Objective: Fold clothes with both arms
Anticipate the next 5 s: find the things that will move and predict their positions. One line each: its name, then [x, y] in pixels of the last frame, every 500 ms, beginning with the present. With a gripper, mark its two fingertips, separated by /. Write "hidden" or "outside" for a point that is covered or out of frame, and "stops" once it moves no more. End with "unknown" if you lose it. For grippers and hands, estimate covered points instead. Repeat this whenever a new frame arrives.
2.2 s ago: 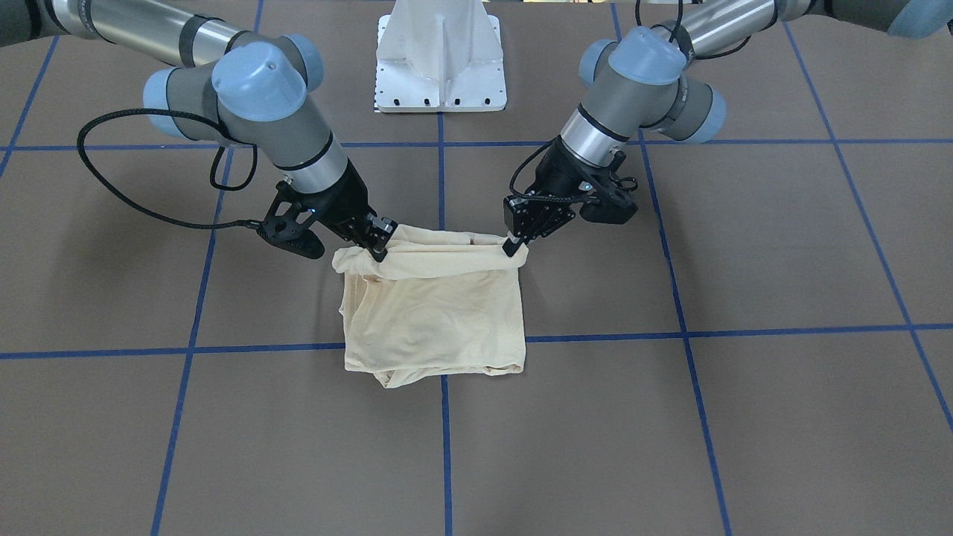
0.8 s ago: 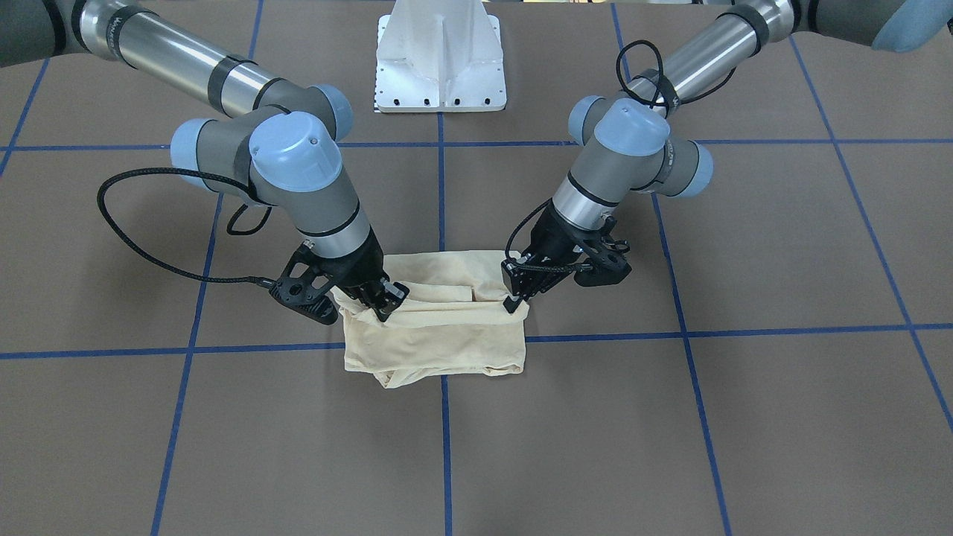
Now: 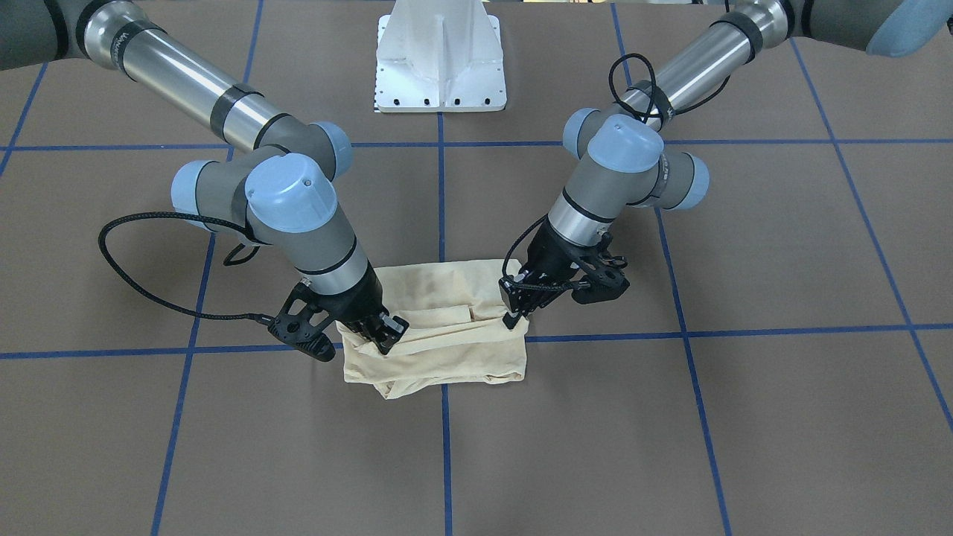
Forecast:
robot's left gripper: [511, 325]/[508, 326] [504, 326]/[500, 326] [533, 325]/[497, 332] [580, 311]/[538, 315] [609, 299]/[569, 301] [621, 297]/[581, 300] stops
robot's right gripper: [387, 350]/[384, 348] [394, 350]/[389, 348] [409, 351]/[369, 335] [441, 309]/[390, 299] [451, 293]/[397, 297] [453, 304]/[400, 310] [459, 317]/[405, 322] [462, 348]/[407, 351] [462, 384]/[403, 388] [468, 384]/[407, 390] [454, 342]/[396, 348]

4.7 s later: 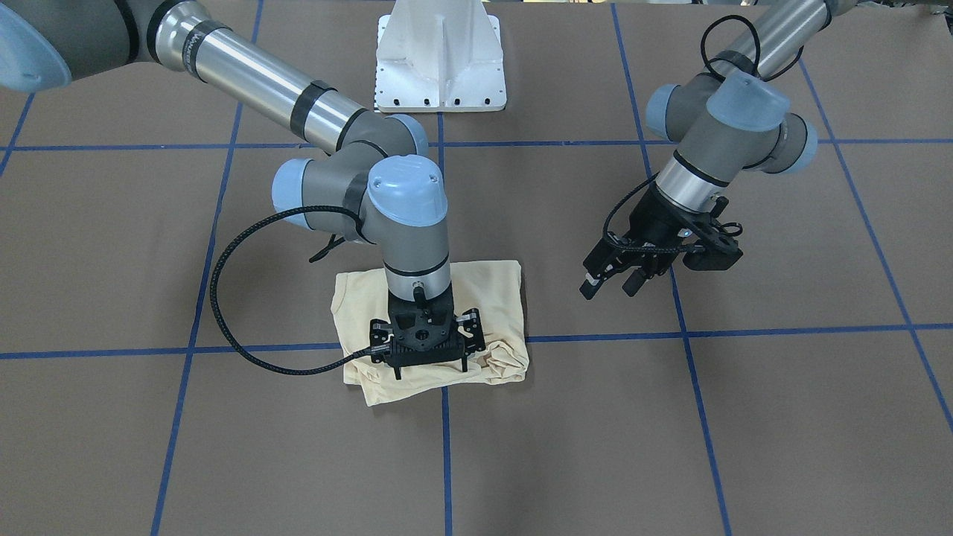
robot's left gripper: [625, 294]/[585, 296] [624, 294]/[584, 295] [625, 294]/[585, 296] [627, 296]/[587, 298] [629, 297]/[590, 299] [674, 290]/[630, 285] [760, 289]/[715, 287] [831, 298]/[787, 302] outside/[892, 297] outside outside
robot's right gripper: [461, 368]/[402, 375] [451, 335]/[395, 341] [447, 358]/[392, 362] [452, 396]/[395, 400] [453, 412]/[394, 417] [404, 408]/[338, 414] [317, 375]/[247, 381] [201, 362]/[130, 362] [73, 357]/outside outside outside

